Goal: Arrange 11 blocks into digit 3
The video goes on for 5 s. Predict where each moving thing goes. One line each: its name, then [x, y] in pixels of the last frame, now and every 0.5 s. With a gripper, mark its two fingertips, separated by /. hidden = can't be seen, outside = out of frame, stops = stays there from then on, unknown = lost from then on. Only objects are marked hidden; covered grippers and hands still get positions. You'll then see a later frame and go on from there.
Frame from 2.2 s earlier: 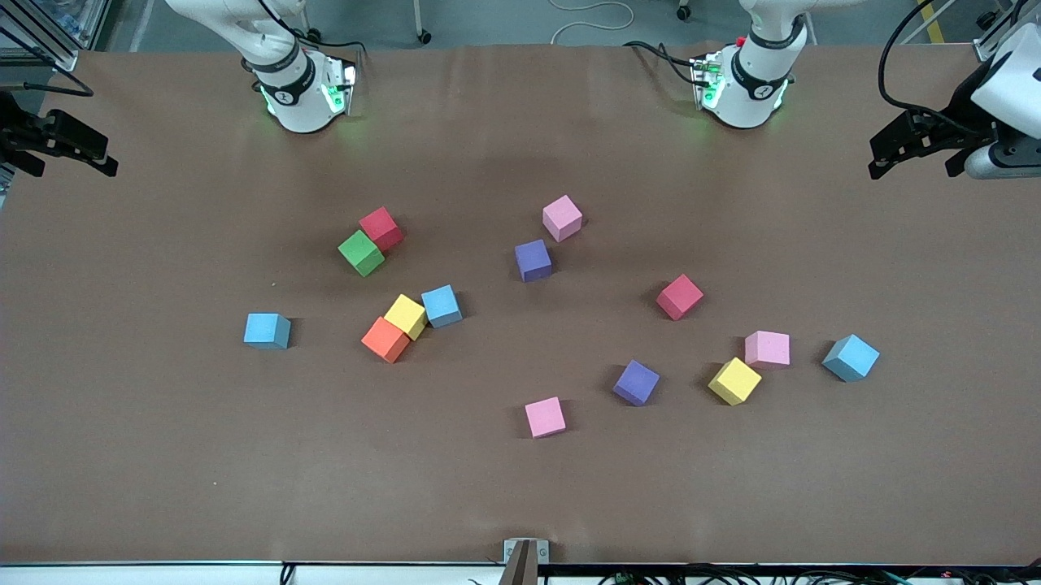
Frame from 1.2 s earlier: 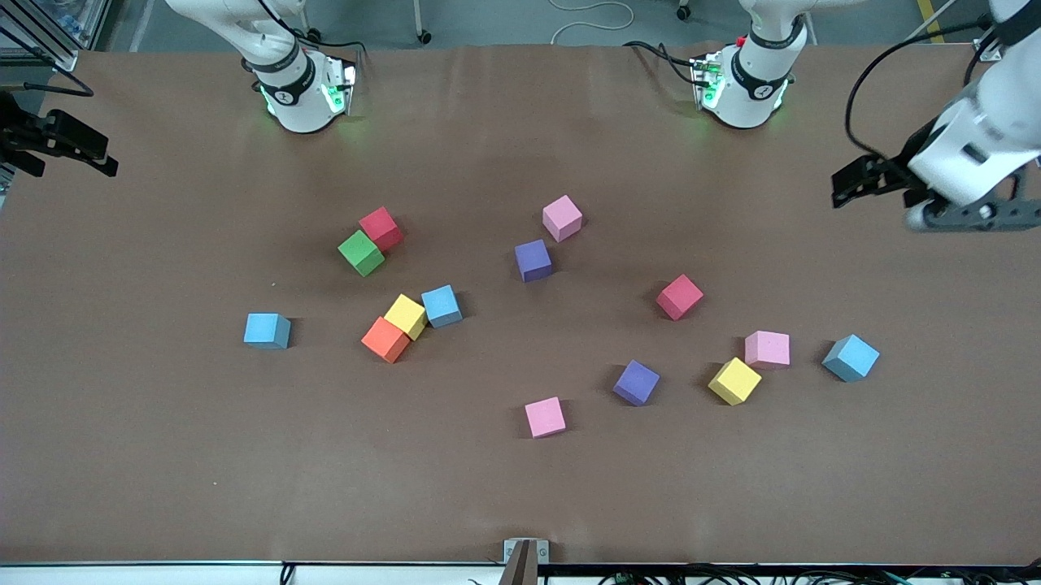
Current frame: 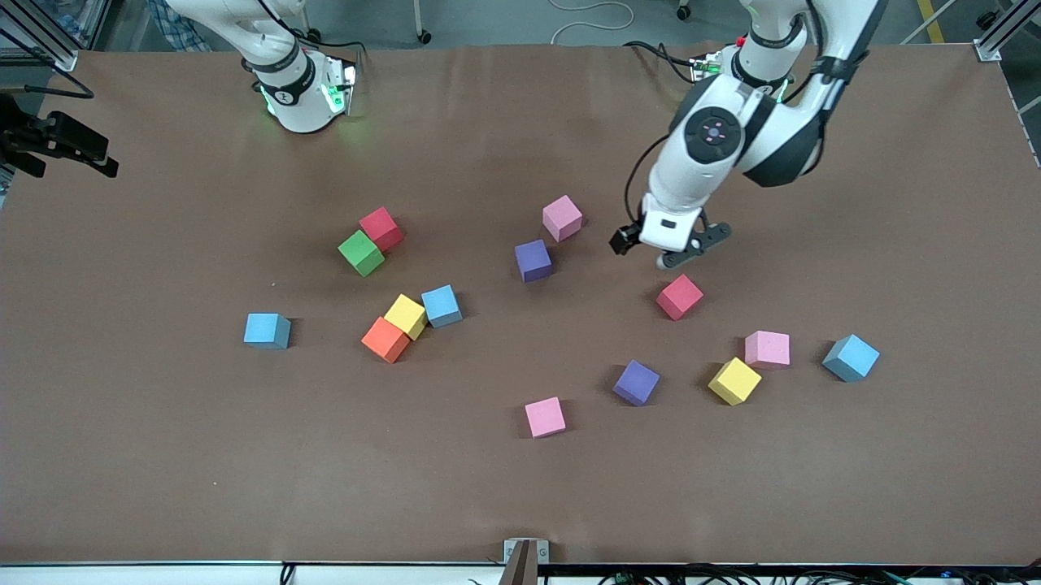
pink cube: [563, 216] [563, 216] [563, 216] [563, 218] [563, 220] [554, 214] [536, 202] [528, 197] stops
robot's left gripper: [624, 252]/[663, 230] [577, 232]/[611, 208] [564, 232]/[595, 208] [555, 228]/[586, 205] [551, 227]/[582, 206] [548, 226]/[570, 215] [518, 197]/[541, 196] [516, 197]/[539, 198] [515, 200]/[538, 200] [514, 201]/[539, 200] [505, 202]/[545, 200]
robot's right gripper: [46, 171]/[114, 171] [47, 171]/[114, 171] [47, 171]/[114, 171] [47, 171]/[114, 171] [47, 171]/[114, 171] [46, 171]/[114, 171] [43, 171]/[111, 171] [36, 200]/[103, 203] [61, 248]/[124, 252] [60, 255]/[122, 260] [73, 254]/[133, 263]

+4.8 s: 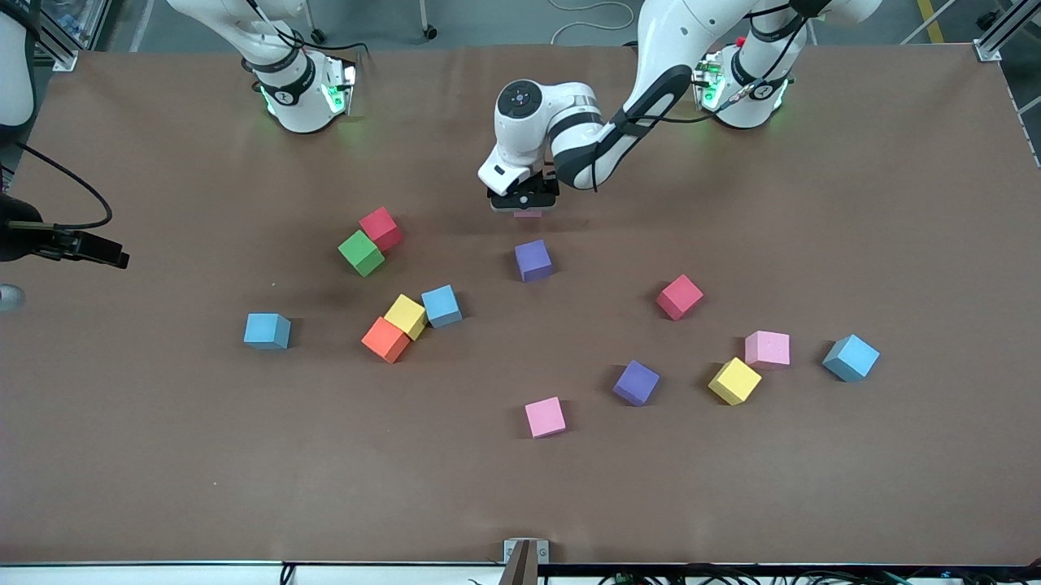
purple cube: [532, 260] [532, 260] [532, 260] hidden hidden [538, 263] [576, 246] [578, 223] [569, 210] [563, 202] [560, 198]
robot's left gripper: [504, 202]/[542, 201] [508, 207]/[550, 203] [509, 260]/[551, 250] [512, 267]/[552, 257] [516, 266]/[548, 257] [525, 273]/[546, 262] [571, 252]/[586, 233] [579, 232]/[585, 210] [572, 215]/[571, 194] [566, 211]/[564, 190] [564, 206]/[563, 185]
robot's right gripper: [63, 254]/[124, 262] [93, 252]/[152, 266] [150, 254]/[201, 280] [215, 248]/[249, 284] [280, 236]/[307, 270] [319, 219]/[344, 254] [333, 213]/[355, 244] [357, 211]/[378, 239] [361, 216]/[383, 244] [364, 220]/[381, 243] [376, 222]/[385, 240]

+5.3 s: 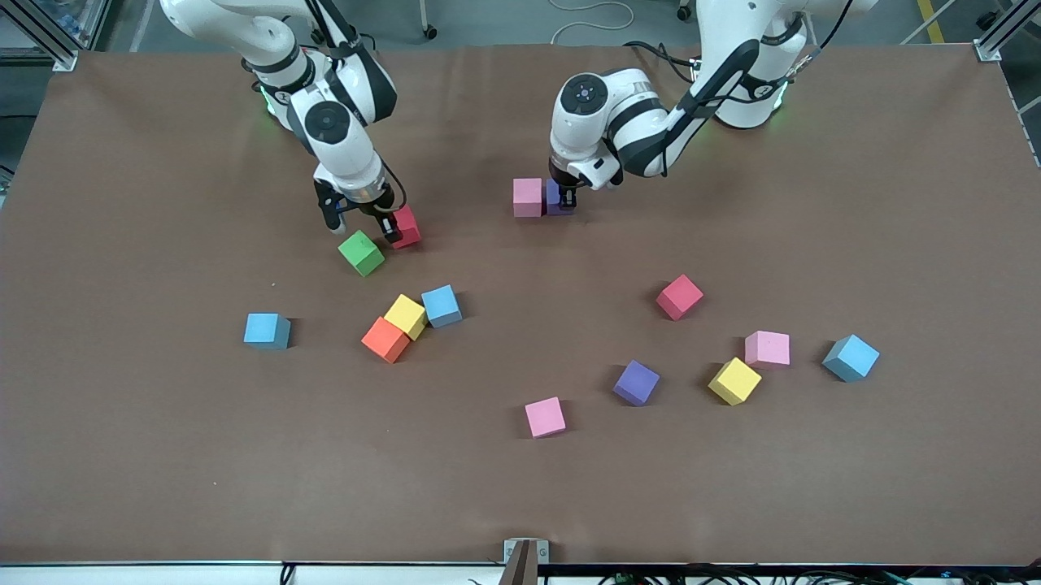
red cube: [400, 228] [430, 216] [443, 213] [455, 218] [461, 216] [466, 213] [476, 206] [486, 202] [491, 200] stops
robot's left gripper: [563, 206]/[562, 185] [563, 207]/[562, 186] [562, 207]/[560, 186] [559, 207]/[558, 186] [557, 205]/[556, 184] [557, 206]/[557, 185] [557, 207]/[556, 186] [558, 213]/[556, 177] [553, 216]/[553, 180] [550, 220]/[551, 183] [571, 262]/[571, 220]
robot's right gripper: [389, 220]/[397, 238] [419, 209]/[425, 228] [433, 207]/[439, 226] [444, 210]/[450, 229] [451, 208]/[456, 227] [454, 204]/[459, 223] [466, 197]/[471, 216] [477, 194]/[480, 213] [481, 191]/[484, 210] stops

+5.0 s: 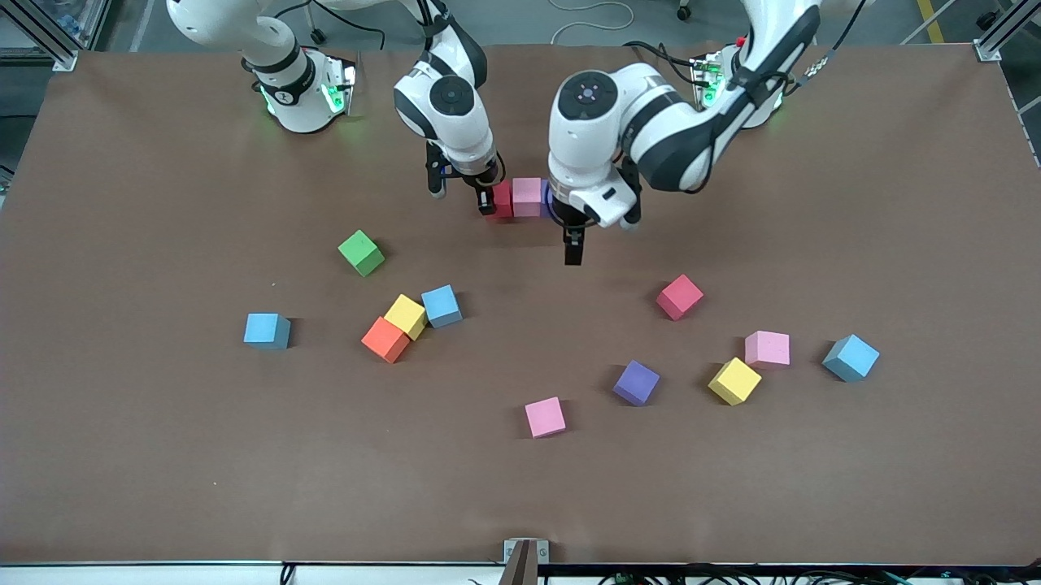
robot's left gripper: [571, 262]/[571, 220] [610, 304]/[627, 259] [679, 346]/[715, 308] [770, 349]/[820, 319] [877, 294]/[943, 273] [920, 214]/[998, 204] [884, 191]/[958, 186] [875, 191]/[947, 189] [891, 195]/[964, 191] [888, 199]/[962, 196] [894, 207]/[967, 203]
robot's right gripper: [489, 190]/[491, 210] [489, 190]/[491, 210] [490, 190]/[492, 210] [491, 190]/[493, 209] [488, 181]/[492, 215] [488, 179]/[492, 214] [488, 174]/[493, 209] [480, 175]/[486, 213] [433, 247]/[439, 288] [424, 278]/[432, 318] [428, 285]/[436, 324]

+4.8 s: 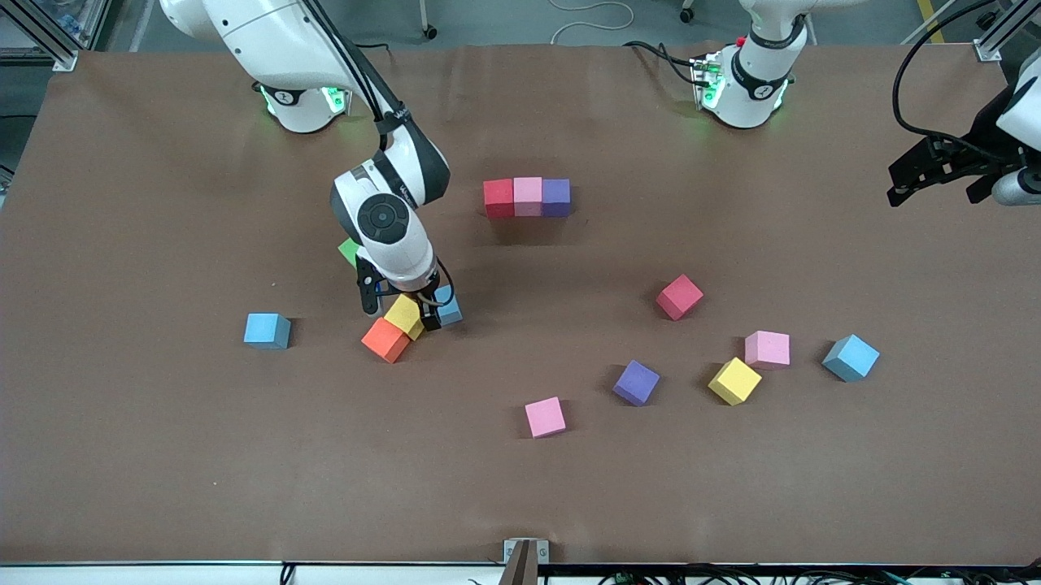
light blue cube: [441, 305] [441, 305] [443, 305] [449, 303] [457, 294] [464, 281] [482, 256] [493, 240] [497, 233] [501, 227] [502, 224]
robot's left gripper: [892, 202]/[966, 198] [894, 212]/[967, 208] [892, 215]/[965, 211] [889, 222]/[961, 218] [897, 223]/[968, 219] stops
robot's right gripper: [426, 282]/[434, 321] [430, 287]/[438, 326] [432, 299]/[439, 321] [440, 297]/[452, 318] [450, 290]/[470, 304] [451, 277]/[476, 282] [469, 257]/[494, 257] [479, 244]/[503, 242] [482, 238]/[506, 236] [488, 231]/[511, 229] [489, 229]/[512, 227]

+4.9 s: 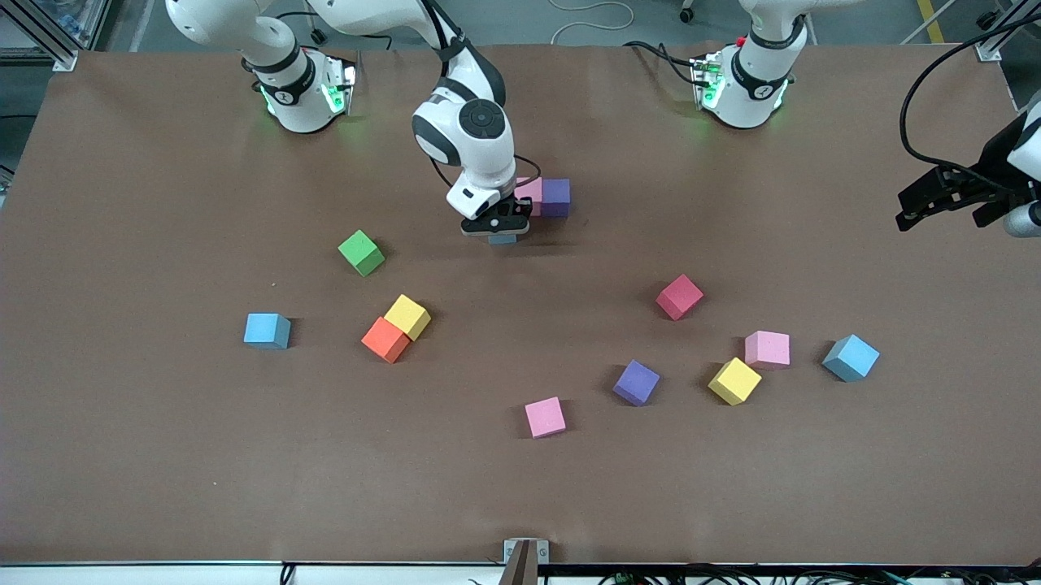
robot's right gripper: [489, 229]/[512, 228] [488, 225]/[512, 223] [488, 224]/[512, 223] [491, 225]/[514, 223] [491, 224]/[512, 223] [491, 224]/[512, 223] [479, 223]/[519, 220] [460, 235]/[502, 234] [384, 253]/[428, 264] [323, 278]/[365, 296] [343, 292]/[379, 316]

